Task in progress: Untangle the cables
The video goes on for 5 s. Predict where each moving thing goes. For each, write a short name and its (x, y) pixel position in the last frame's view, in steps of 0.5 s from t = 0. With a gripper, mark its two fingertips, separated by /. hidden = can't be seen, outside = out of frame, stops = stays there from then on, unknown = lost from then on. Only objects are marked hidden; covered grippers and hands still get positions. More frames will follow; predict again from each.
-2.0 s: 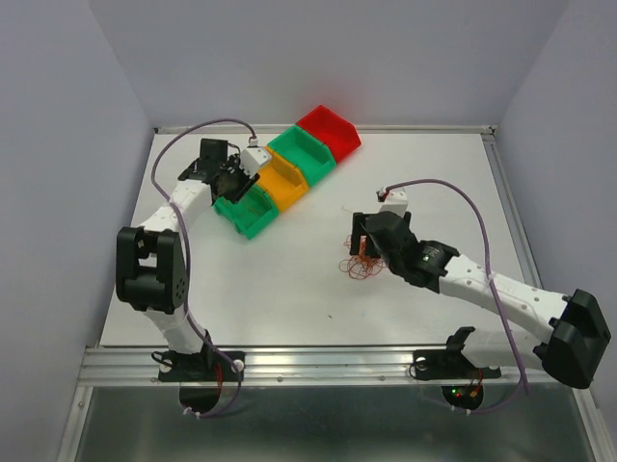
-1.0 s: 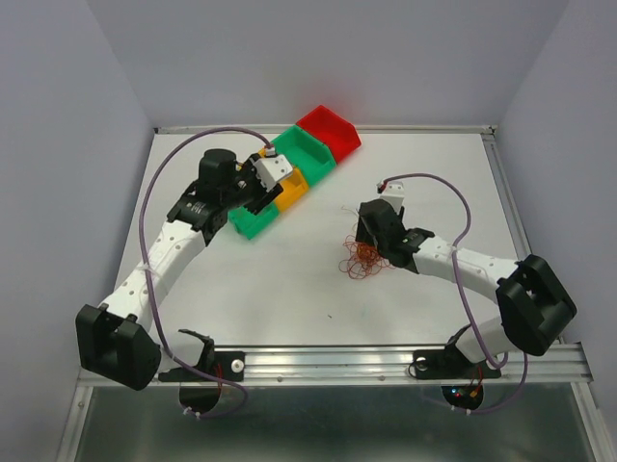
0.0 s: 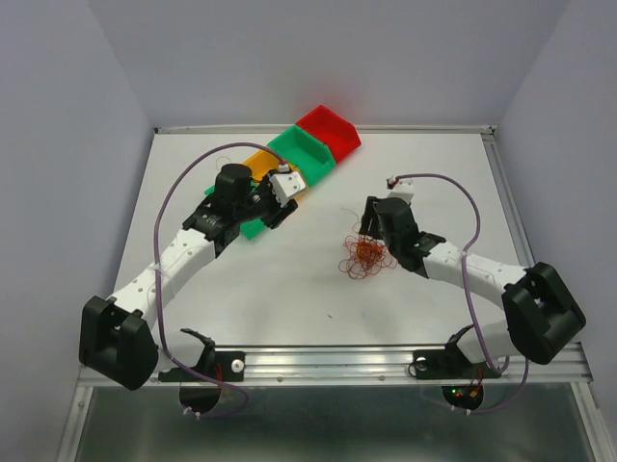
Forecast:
orange cable tangle: (365, 254) (365, 254) (365, 254) (365, 254) (365, 254) (362, 233) (370, 225) (361, 216) (370, 238) (374, 238) (377, 248)
dark brown cable: (367, 251) (367, 251) (367, 251) (367, 251) (367, 251) (367, 227) (374, 214) (365, 211) (372, 221) (378, 217) (396, 197)
dark brown cable: (365, 253) (365, 253) (365, 253) (365, 253) (365, 253) (363, 232) (370, 224) (361, 215) (370, 234) (375, 234) (379, 240)
single orange cable: (365, 254) (365, 254) (365, 254) (365, 254) (365, 254) (362, 233) (370, 225) (361, 216) (370, 238) (374, 238) (377, 248)
robot's left gripper: (286, 194)/(295, 209) (286, 195)/(295, 211) (287, 199)/(296, 215) (286, 200)/(295, 216) (286, 200)/(295, 216) (287, 201)/(296, 217) (310, 205)/(318, 224) (347, 195)/(351, 216) (369, 213)/(370, 224) (374, 225)/(374, 232) (373, 239)/(373, 242)
robot's right gripper: (364, 216)/(384, 218) (372, 221)/(392, 223) (369, 233)/(388, 234) (362, 227)/(379, 228) (360, 229)/(377, 229) (368, 208)/(368, 208) (377, 184)/(377, 184) (368, 193)/(368, 193) (366, 194)/(366, 194) (367, 191)/(367, 191) (402, 142)/(402, 142)

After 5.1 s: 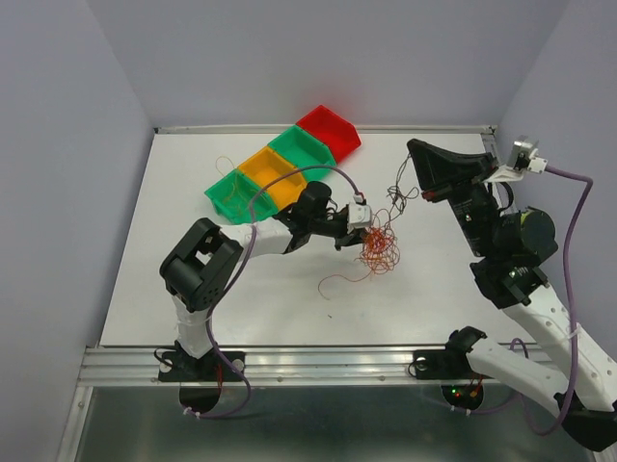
orange cable tangle: (377, 250) (389, 229) (401, 248) (384, 231) (387, 221) (390, 217) (383, 238) (378, 237) (369, 245) stops
dark brown cable: (399, 193) (415, 173) (418, 178) (399, 172) (391, 169) (403, 162) (455, 141) (482, 146) (382, 145) (332, 146) (291, 146)
dark brown cable: (380, 242) (392, 221) (402, 240) (385, 226) (386, 217) (388, 211) (383, 227) (380, 223) (373, 236) stops
single orange cable: (377, 250) (389, 229) (401, 248) (384, 231) (387, 221) (390, 217) (383, 238) (378, 237) (369, 242) stops
robot's left gripper: (373, 240)/(373, 240) (364, 225)/(366, 239) (347, 192)/(353, 222) (374, 215)/(374, 246) (375, 213)/(377, 225) (378, 225)/(378, 225) (375, 236)/(375, 236) (375, 232)/(375, 235) (359, 223)/(362, 242) (278, 192)/(292, 210) (236, 195)/(253, 207)
robot's right gripper: (411, 138)/(411, 138) (440, 113)/(440, 113) (432, 112)/(432, 112) (409, 115)/(409, 115) (401, 115)/(401, 115) (407, 111)/(407, 111) (558, 42)/(558, 42) (528, 72)/(528, 72) (383, 86)/(383, 86) (317, 92)/(317, 92) (282, 108)/(282, 108)

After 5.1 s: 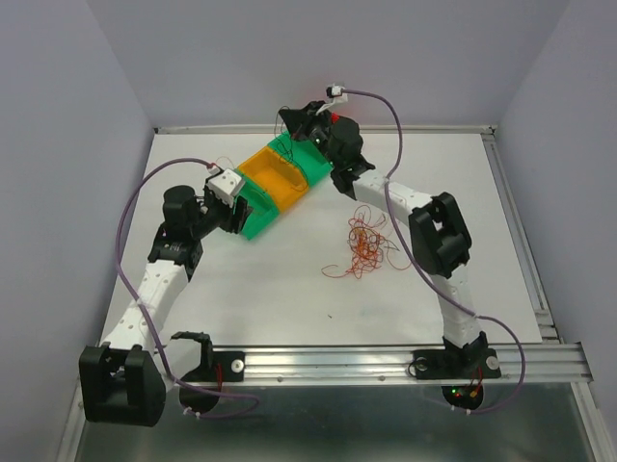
dark brown cable: (285, 146) (291, 167) (284, 166) (278, 165) (275, 169) (273, 175) stops
robot's left gripper: (236, 196)/(252, 208) (232, 194)/(249, 205) (232, 193)/(249, 204) (231, 193)/(248, 204) (230, 193)/(247, 204) (230, 193)/(247, 204) (230, 193)/(248, 204) (280, 204)/(293, 223) (349, 194)/(352, 213) (360, 221)/(360, 236) (351, 212)/(355, 227)
robot's right gripper: (280, 111)/(280, 111) (274, 127)/(274, 127) (265, 115)/(265, 115) (263, 127)/(263, 127) (266, 148)/(266, 148) (254, 158)/(259, 155) (265, 165)/(276, 161) (337, 202)/(353, 199) (394, 223)/(416, 227) (403, 227)/(425, 234) (406, 229)/(427, 236)

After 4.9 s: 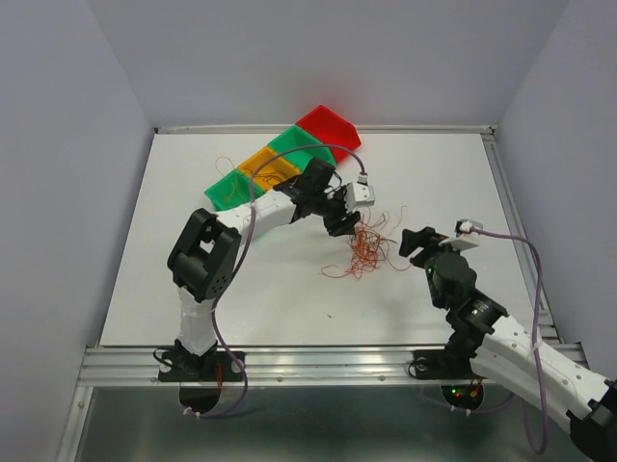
orange cable tangle: (367, 246) (367, 246) (367, 246) (366, 245) (364, 244) (355, 244) stops
dark brown cable: (372, 238) (372, 238) (372, 238) (370, 235) (368, 233) (357, 205) (356, 156) (281, 120) (275, 138) (265, 163) (271, 172)
single orange cable: (367, 243) (367, 243) (367, 243) (366, 241) (364, 240) (353, 237) stops
robot's left gripper: (352, 218)/(355, 234) (349, 211)/(353, 227) (354, 223)/(356, 237) (359, 235)/(360, 244) (360, 231)/(360, 231) (351, 188)/(351, 188) (343, 148)/(343, 148) (253, 63)/(253, 63) (268, 106)/(268, 106) (251, 138)/(251, 138) (256, 147)/(256, 147)
robot's right gripper: (405, 229)/(427, 236) (405, 232)/(427, 238) (405, 232)/(426, 239) (405, 232)/(426, 238) (398, 236)/(420, 241) (361, 235)/(384, 228) (338, 236)/(360, 223) (338, 233)/(363, 223) (341, 233)/(365, 224) (346, 236)/(370, 228) (348, 239)/(371, 230)

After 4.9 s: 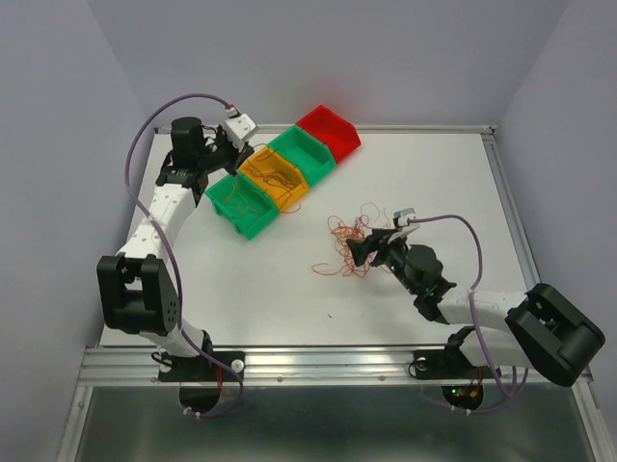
dark brown cable: (273, 175) (267, 164) (267, 160) (268, 167) (271, 174) (277, 181) stops
single orange cable: (350, 238) (350, 238) (350, 238) (350, 238) (350, 238) (350, 238) (350, 238) (350, 238) (350, 238) (350, 238) (353, 224)
robot's left gripper: (254, 150)/(254, 150) (257, 133)/(257, 133) (254, 126)/(254, 126) (251, 129)/(251, 129) (259, 157)/(259, 157) (268, 172)/(273, 180) (271, 145)/(280, 161) (333, 201)/(338, 219) (342, 230)/(345, 245) (350, 229)/(350, 229) (350, 197)/(350, 197)
robot's right gripper: (347, 238)/(371, 229) (348, 239)/(371, 230) (347, 239)/(370, 230) (348, 241)/(370, 232) (348, 242)/(371, 233) (351, 243)/(373, 236) (363, 245)/(385, 244) (394, 231)/(417, 238) (396, 233)/(420, 240) (397, 232)/(420, 240) (366, 239)/(389, 233)

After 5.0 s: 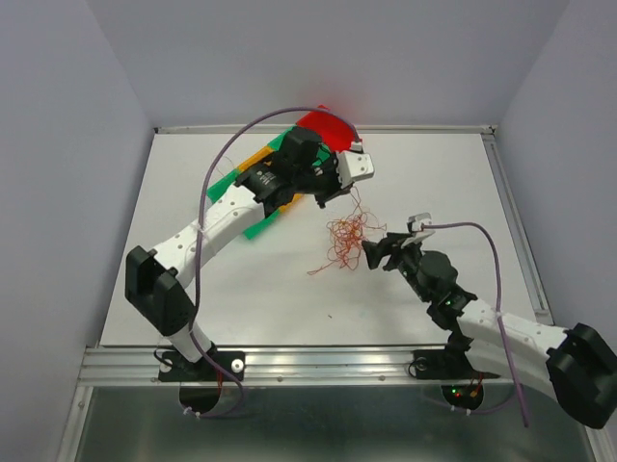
orange cable tangle: (348, 237) (349, 245) (344, 256) (340, 262) (340, 262) (339, 245) (338, 209) (347, 222) (359, 242) (368, 258) (368, 258)
single orange cable: (353, 223) (362, 197) (344, 146) (339, 117) (339, 117) (331, 120) (321, 124) (325, 148) (333, 174) (334, 183) (318, 127)
robot's left gripper: (350, 192)/(350, 192) (363, 161)/(363, 161) (304, 64)/(304, 64) (320, 42)/(320, 42) (315, 42)/(315, 42) (314, 49)/(314, 49) (296, 59)/(296, 59) (312, 112)/(312, 112) (323, 171)/(323, 171) (323, 126)/(323, 126) (304, 85)/(304, 85)
robot's right gripper: (362, 240)/(386, 232) (332, 222)/(355, 206) (341, 234)/(355, 228) (350, 242)/(370, 229) (330, 230)/(346, 218) (329, 215)/(329, 215) (364, 134)/(364, 134) (354, 136)/(354, 136) (344, 161)/(344, 161) (325, 161)/(325, 161) (315, 112)/(315, 112)

